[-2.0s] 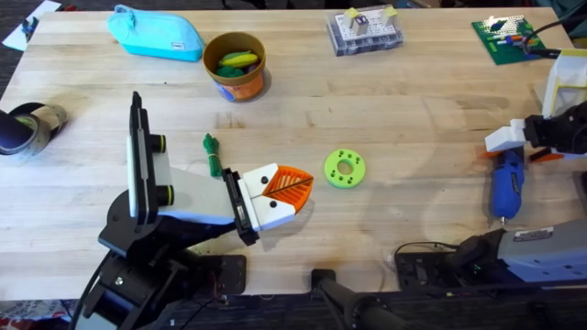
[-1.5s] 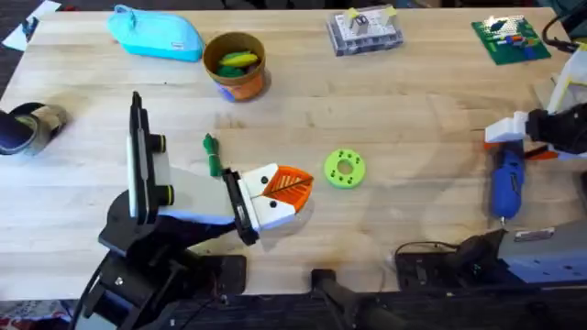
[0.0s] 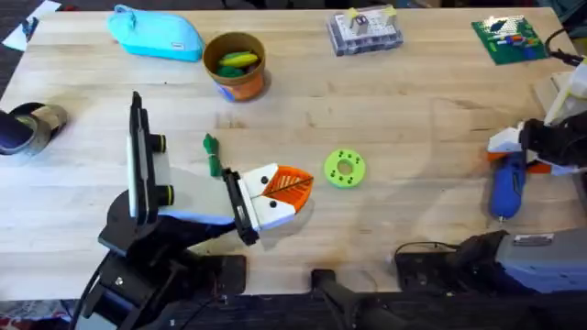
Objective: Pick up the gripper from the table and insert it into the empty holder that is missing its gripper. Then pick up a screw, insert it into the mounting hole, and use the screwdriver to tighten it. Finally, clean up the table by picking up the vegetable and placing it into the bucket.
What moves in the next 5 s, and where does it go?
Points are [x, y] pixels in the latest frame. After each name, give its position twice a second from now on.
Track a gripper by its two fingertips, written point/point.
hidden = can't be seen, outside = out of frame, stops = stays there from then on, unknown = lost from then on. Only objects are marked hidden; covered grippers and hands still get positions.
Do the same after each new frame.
blue electric screwdriver: [509, 179] [509, 176] [540, 157] [476, 150] [458, 148] [458, 148] [458, 148] [458, 148] [469, 132] [464, 138] [459, 145]
robot's right gripper: [494, 158]/[522, 168] [509, 162]/[509, 162] [547, 138]/[547, 138] [461, 132]/[461, 132] [441, 134]/[460, 132] [438, 133]/[464, 131] [436, 130]/[466, 128] [452, 128]/[452, 128] [466, 110]/[466, 110] [463, 114]/[463, 114] [445, 128]/[456, 128]

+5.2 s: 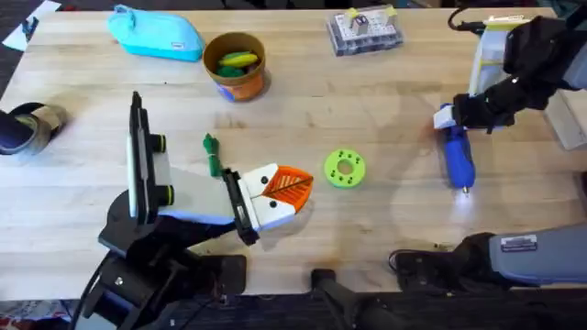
blue electric screwdriver: [457, 148] [456, 147] [458, 144] [468, 124] [485, 91] [467, 57] [390, 26] [327, 26] [276, 62] [277, 72] [275, 79]
robot's right gripper: [442, 128]/[457, 128] [443, 127]/[453, 127] [445, 127]/[451, 127] [468, 102]/[475, 102] [491, 66]/[497, 66] [469, 35]/[473, 35] outside outside [237, 44]/[239, 40] [248, 58]/[249, 56] [253, 57]/[254, 55]

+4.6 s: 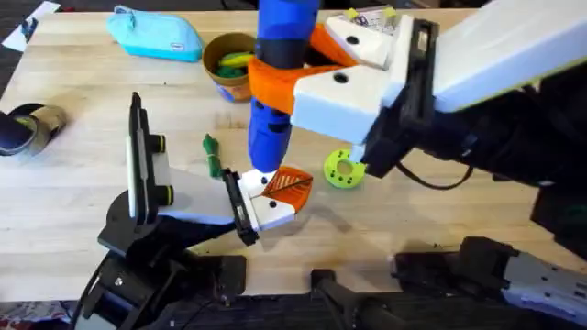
blue electric screwdriver: [281, 72] [273, 81] [273, 84] [273, 86] [270, 86] [270, 86] [270, 87] [272, 88] [272, 88] [273, 88] [260, 37]
robot's right gripper: [255, 55]/[256, 53] [250, 60]/[251, 58] [250, 60]/[251, 59] [251, 66]/[251, 65] [248, 67]/[248, 66] [248, 68]/[248, 68] [248, 70]/[249, 70] [250, 71]/[250, 71] [251, 76]/[251, 75] [252, 68]/[252, 68] outside

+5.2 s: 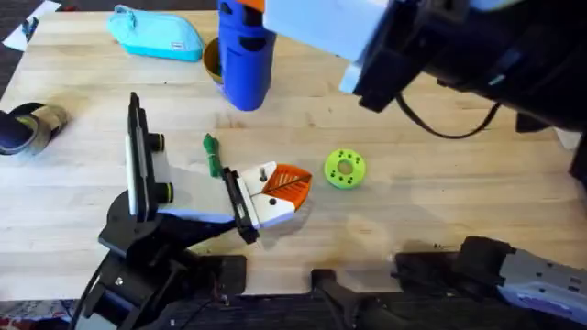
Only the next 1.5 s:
blue electric screwdriver: [252, 5] [363, 44] [377, 92] [385, 120]
robot's right gripper: outside [349, 28]/[349, 28] [372, 86]/[372, 86] [358, 121]/[361, 109]

